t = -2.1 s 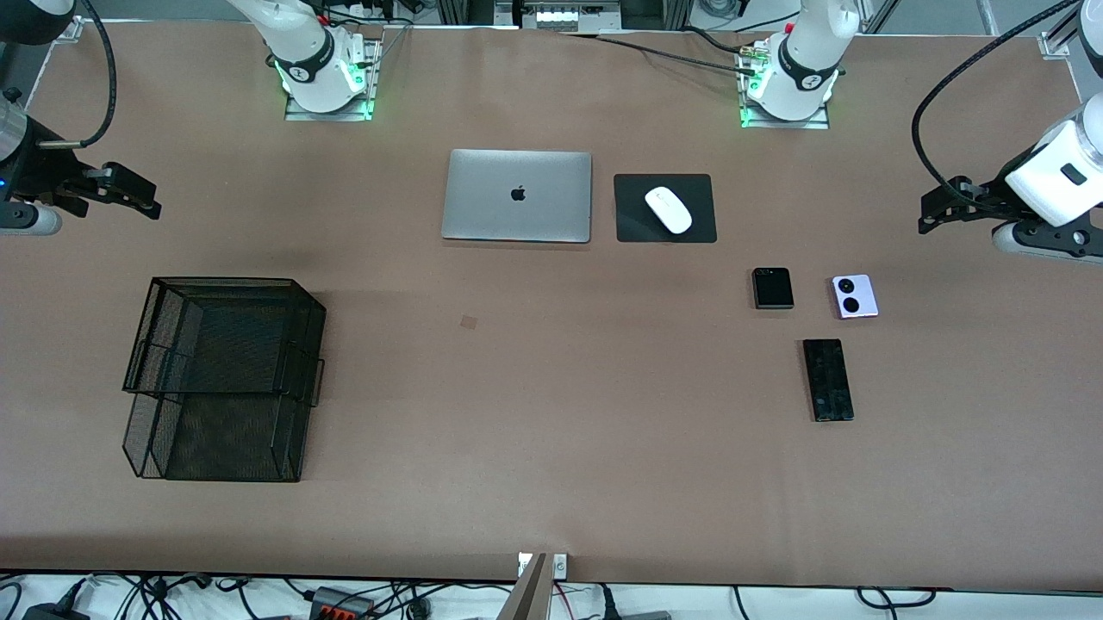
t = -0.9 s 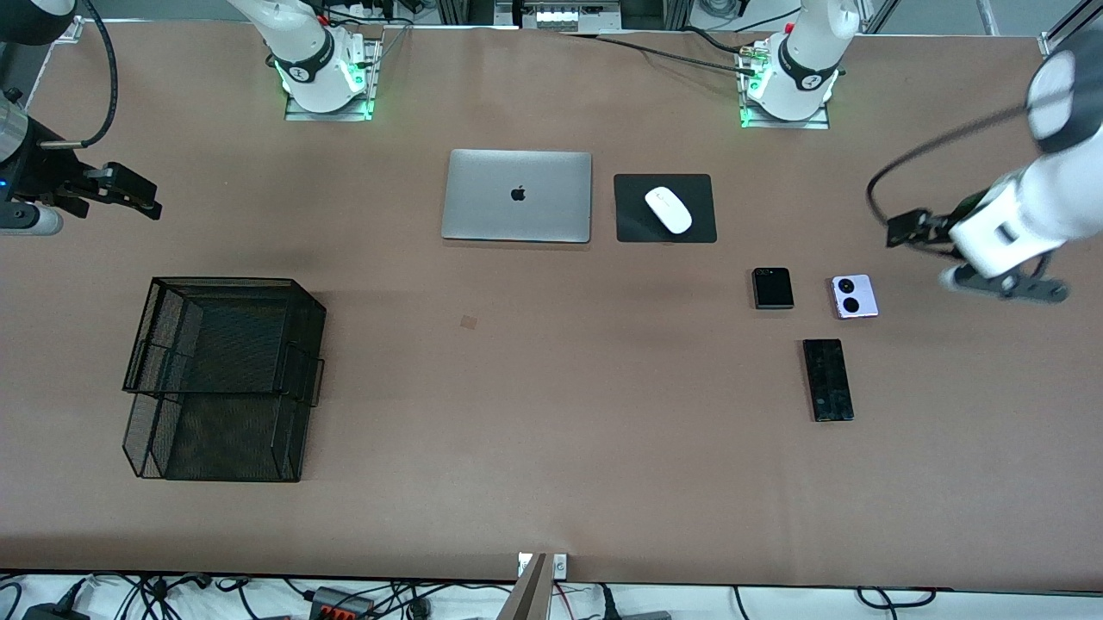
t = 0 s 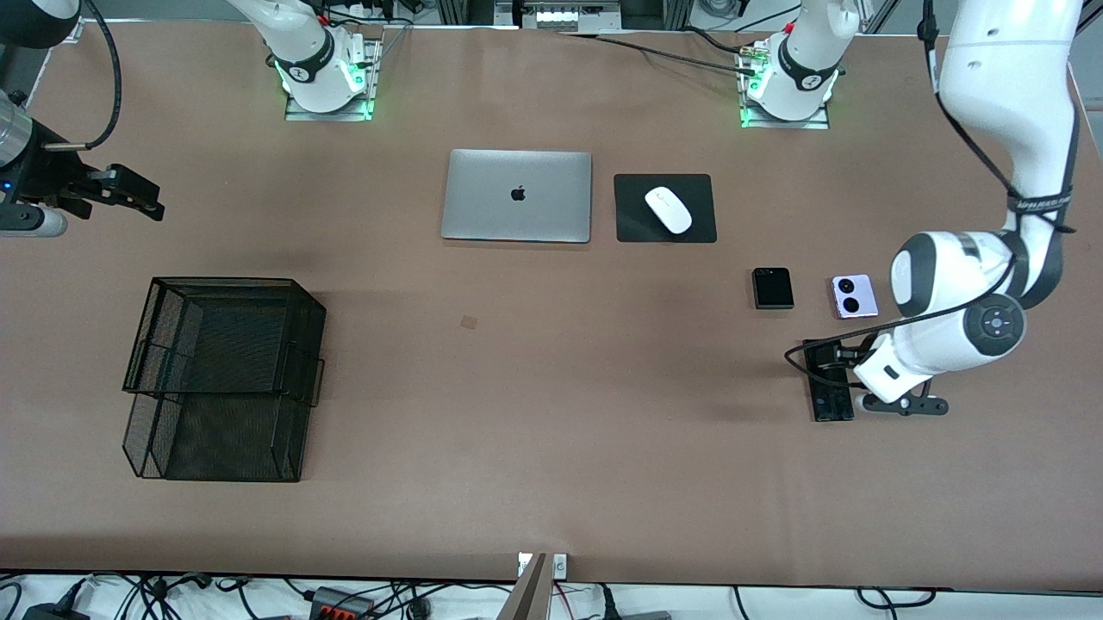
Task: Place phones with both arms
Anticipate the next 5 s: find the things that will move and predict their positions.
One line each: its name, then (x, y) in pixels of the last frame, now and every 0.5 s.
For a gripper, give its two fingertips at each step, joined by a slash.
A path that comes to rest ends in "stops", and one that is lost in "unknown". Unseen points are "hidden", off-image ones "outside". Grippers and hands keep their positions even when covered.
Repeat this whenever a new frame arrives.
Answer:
long black phone: (827, 379) (827, 379) (823, 376) (817, 373) (812, 370) (683, 348) (559, 327) (547, 325) (536, 324) stops
robot's left gripper: (823, 364)/(872, 366) (806, 380)/(851, 382) (804, 378)/(850, 380) (811, 379)/(848, 380) (795, 371)/(833, 375) (646, 338)/(684, 345) (535, 323)/(570, 327) (513, 320)/(555, 325) (574, 312)/(622, 310) (705, 318)/(757, 317) (749, 309)/(799, 309)
robot's right gripper: (91, 214)/(158, 216) (93, 215)/(159, 216) (93, 215)/(159, 216) (94, 215)/(160, 216) (96, 215)/(162, 216) (98, 218)/(164, 219) (115, 240)/(178, 241) (160, 278)/(219, 276) (214, 289)/(271, 281) (316, 303)/(369, 287) (442, 318)/(491, 305)

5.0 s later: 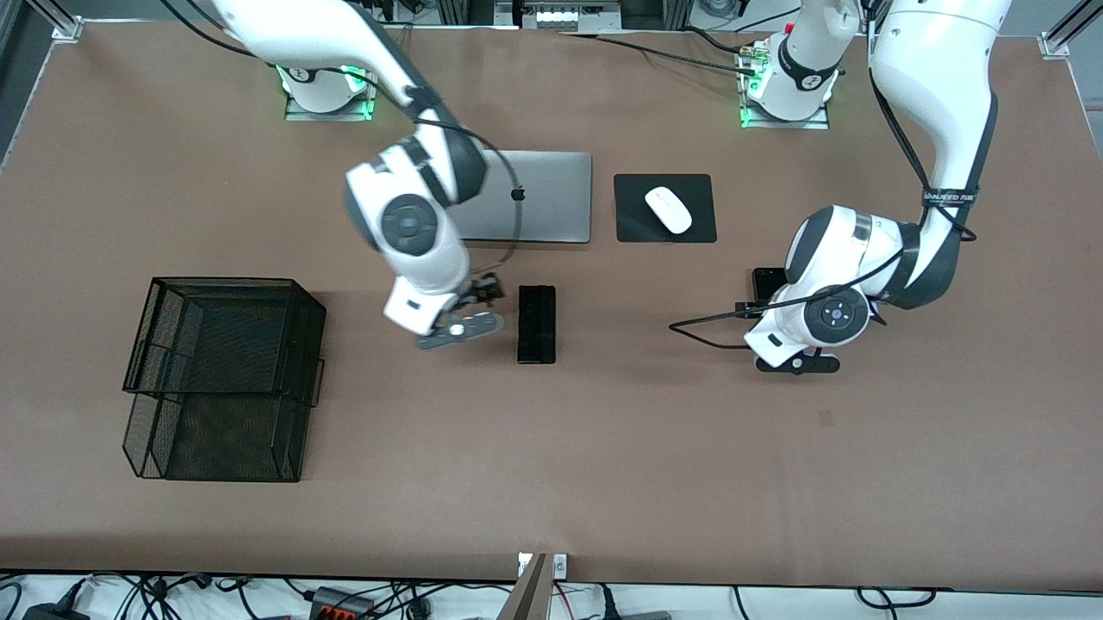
long black phone: (536, 324) (536, 324) (536, 324) (536, 324) (536, 324) (508, 327) (431, 337) (327, 336) (243, 323) (245, 325) (249, 335)
small black folded phone: (772, 288) (772, 288) (772, 288) (772, 288) (773, 287) (748, 285) (679, 282) (600, 291) (541, 305) stops
robot's left gripper: (749, 309)/(799, 309) (749, 299)/(794, 301) (752, 295)/(796, 296) (748, 295)/(790, 296) (751, 296)/(788, 298) (748, 293)/(787, 296) (685, 290)/(725, 292) (570, 304)/(608, 305) (516, 308)/(550, 311) (517, 313)/(560, 315) (662, 308)/(713, 304)
robot's right gripper: (438, 318)/(486, 304) (501, 317)/(547, 312) (506, 320)/(551, 317) (511, 321)/(555, 318) (513, 324)/(557, 321) (517, 328)/(553, 326) (449, 338)/(490, 335) (290, 341)/(335, 339) (215, 309)/(260, 311) (223, 327)/(266, 328) (217, 335)/(271, 336)

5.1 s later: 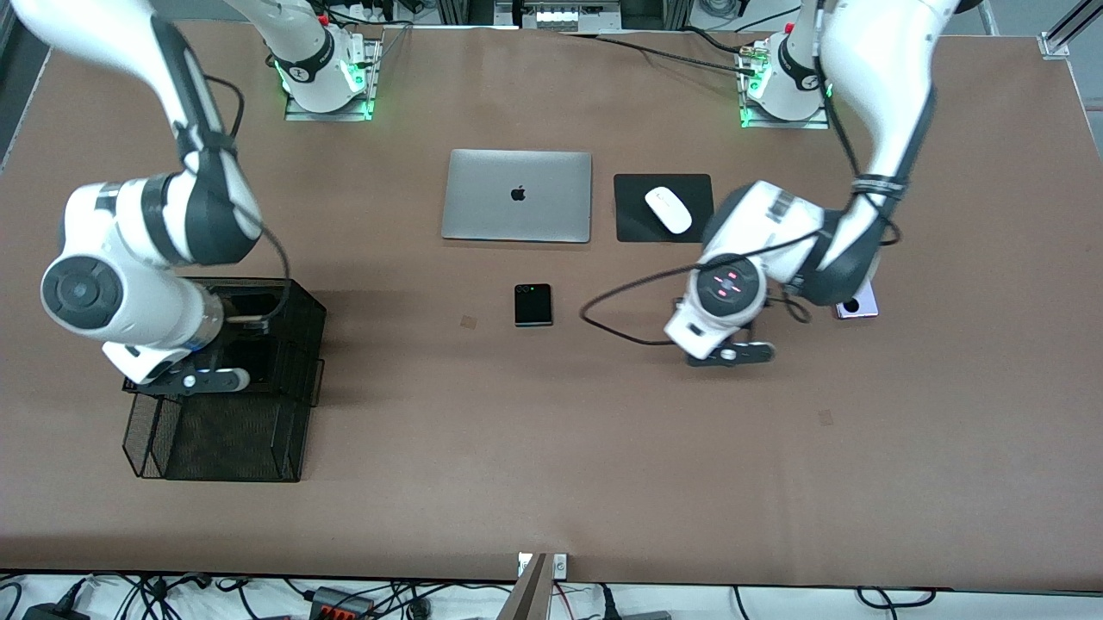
small black folded phone: (533, 305) (533, 305) (533, 305) (533, 305) (533, 305) (533, 305) (533, 305) (407, 320) (248, 327) (194, 334) (191, 343)
lilac folded phone: (855, 296) (855, 296) (855, 296) (855, 296) (855, 296) (855, 296) (846, 296) (755, 298) (609, 296) (536, 300) (531, 303)
robot's left gripper: (698, 309)/(750, 304) (820, 319)/(873, 320) (847, 313)/(894, 310) (842, 310)/(887, 307) (831, 304)/(874, 301) (835, 304)/(872, 303) (825, 302)/(864, 307) (745, 302)/(785, 317) (575, 302)/(614, 313) (513, 301)/(549, 312) (509, 304)/(549, 316)
robot's right gripper: (223, 336)/(280, 335) (378, 329)/(429, 315) (471, 327)/(517, 315) (500, 312)/(544, 303) (510, 303)/(553, 295) (514, 306)/(556, 299) (515, 314)/(551, 308) (388, 330)/(432, 327) (224, 324)/(268, 324) (174, 331)/(214, 326) (169, 342)/(210, 337)

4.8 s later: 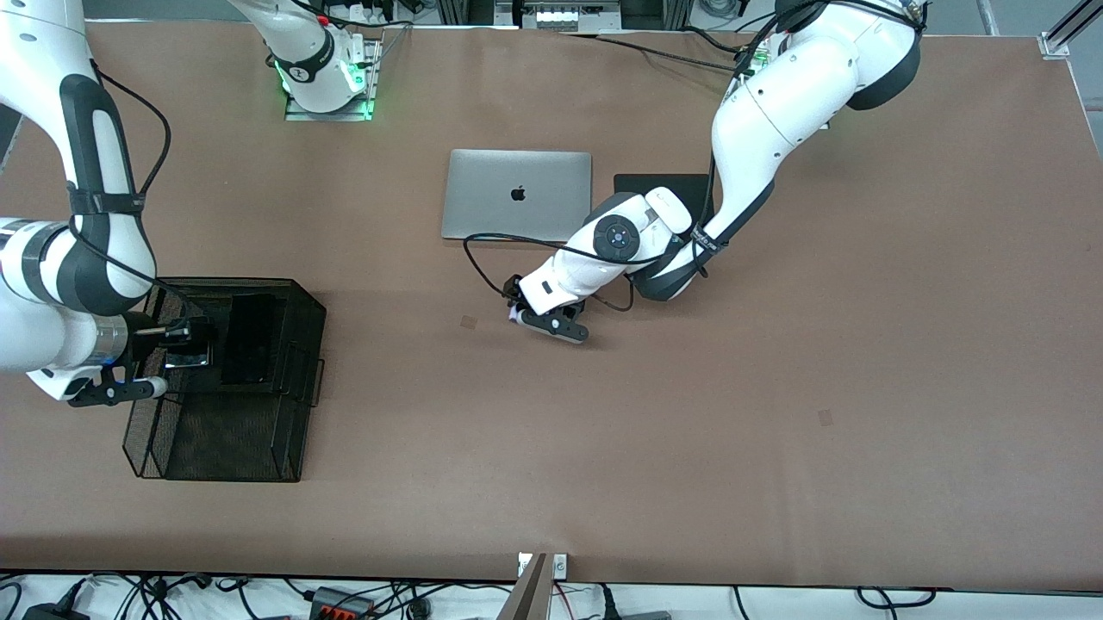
lilac folded phone: (531, 303) (531, 303) (531, 303) (531, 303) (531, 303) (531, 303) (531, 303) (531, 303) (509, 316) (456, 346) (398, 375)
robot's left gripper: (510, 303)/(546, 314) (524, 314)/(566, 326) (626, 297)/(677, 306) (767, 292)/(825, 300) (849, 253)/(920, 254) (922, 227)/(994, 235) (925, 248)/(993, 255) (932, 241)/(1000, 247) (944, 241)/(1014, 247) stops
robot's right gripper: (173, 340)/(213, 335) (160, 349)/(212, 339) (270, 353)/(323, 334) (396, 346)/(445, 334) (492, 312)/(538, 314) (507, 295)/(549, 307) (509, 291)/(550, 304) (509, 293)/(550, 307) (514, 297)/(549, 308) (492, 322)/(530, 333) (365, 367)/(409, 376)

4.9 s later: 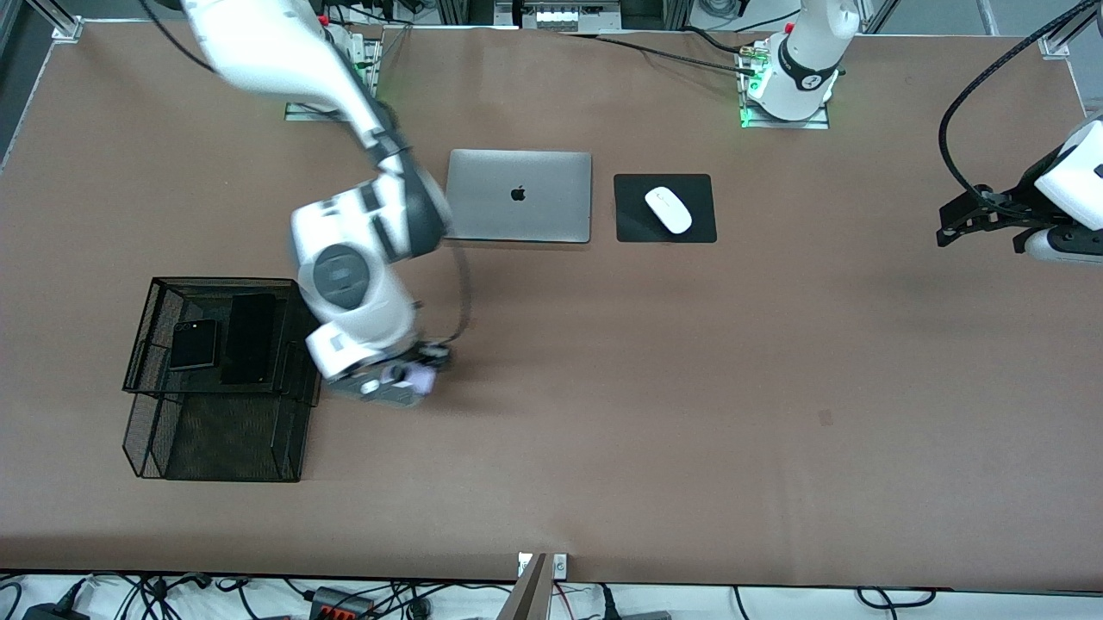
lilac folded phone: (414, 370) (325, 394) (237, 418) (216, 421) stops
robot's left gripper: (940, 241)/(1011, 247) (941, 241)/(1012, 247) (946, 241)/(1017, 247) (962, 242)/(1034, 245) (956, 252)/(1028, 257) (950, 256)/(1021, 261) (931, 253)/(1002, 260) (926, 248)/(996, 256) (925, 248)/(996, 256) (926, 246)/(996, 254) (933, 245)/(1005, 253)
robot's right gripper: (394, 357)/(438, 367) (264, 396)/(310, 400) (198, 416)/(246, 412) (191, 427)/(237, 420) (196, 416)/(241, 409) (148, 432)/(207, 425) (135, 383)/(194, 381) (110, 333)/(173, 333) (94, 283)/(158, 283) (90, 257)/(155, 256) (104, 248)/(170, 246)

